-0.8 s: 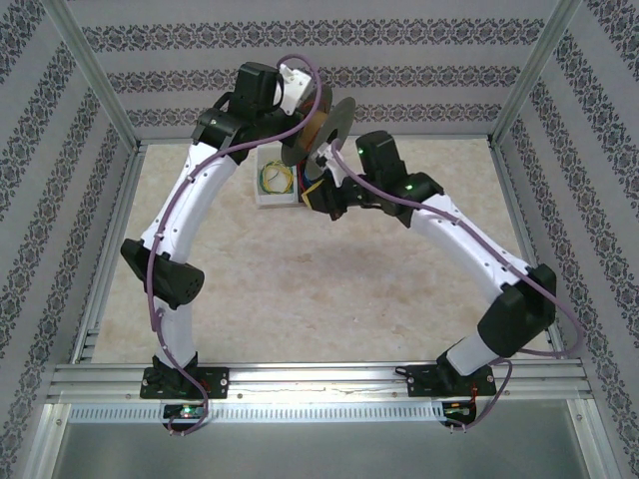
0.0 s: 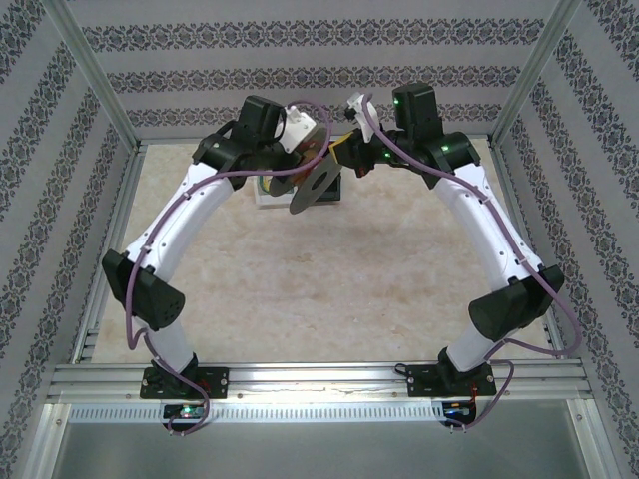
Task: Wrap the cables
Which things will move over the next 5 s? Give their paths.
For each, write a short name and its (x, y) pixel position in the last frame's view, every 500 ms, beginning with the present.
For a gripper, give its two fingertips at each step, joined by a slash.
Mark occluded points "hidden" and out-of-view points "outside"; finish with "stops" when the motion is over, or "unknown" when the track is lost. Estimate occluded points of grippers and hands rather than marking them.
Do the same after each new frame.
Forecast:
dark gray cable spool: (308, 168) (306, 180) (306, 186) (308, 185) (310, 186) (310, 184) (310, 187) (316, 176) (321, 168) (321, 176) (322, 187)
thin red cable: (310, 158) (308, 173) (310, 178) (312, 175) (313, 173) (313, 171) (303, 179) (306, 169) (309, 164) (312, 178) (317, 193)
robot's left gripper: (294, 154)/(295, 155) (292, 170)/(293, 171) (289, 171)/(290, 172) (290, 166)/(291, 167) (291, 168)/(292, 169) (293, 166)/(293, 167) (289, 171)/(290, 172) (289, 165)/(290, 166) (288, 154)/(289, 155) (292, 163)/(292, 164) (266, 155)/(289, 168)
robot's right gripper: (332, 149)/(333, 148) (336, 154)/(337, 153) (340, 163)/(341, 163) (342, 167)/(342, 167) (340, 171)/(340, 171) (342, 167)/(343, 165) (352, 153)/(362, 145) (353, 181)/(370, 164) (349, 206)/(360, 189) (345, 192)/(349, 180) (344, 198)/(344, 196)

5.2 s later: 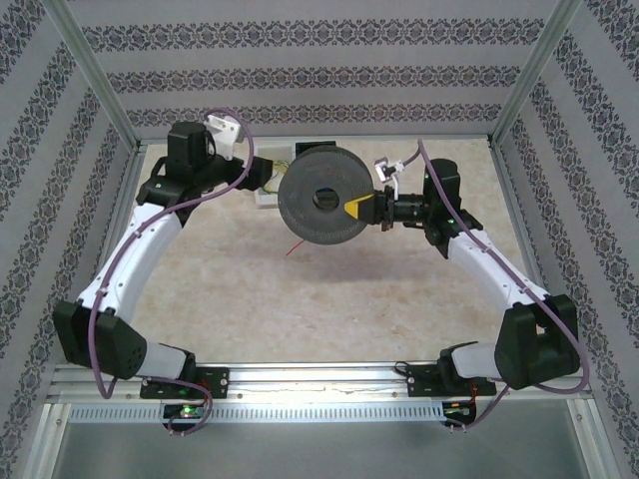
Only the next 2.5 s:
dark gray cable spool: (326, 195) (313, 258) stops
thin red cable: (321, 201) (309, 264) stops
robot's left gripper: (234, 149)/(268, 162) (205, 166)/(244, 178) (207, 181)/(244, 191) (207, 183)/(245, 191) (179, 206)/(219, 209) (178, 237)/(215, 235)
robot's right gripper: (346, 206)/(346, 206) (330, 259)/(330, 259) (329, 258)/(331, 260) (347, 241)/(358, 249) (400, 216)/(431, 218) (411, 229)/(446, 228)

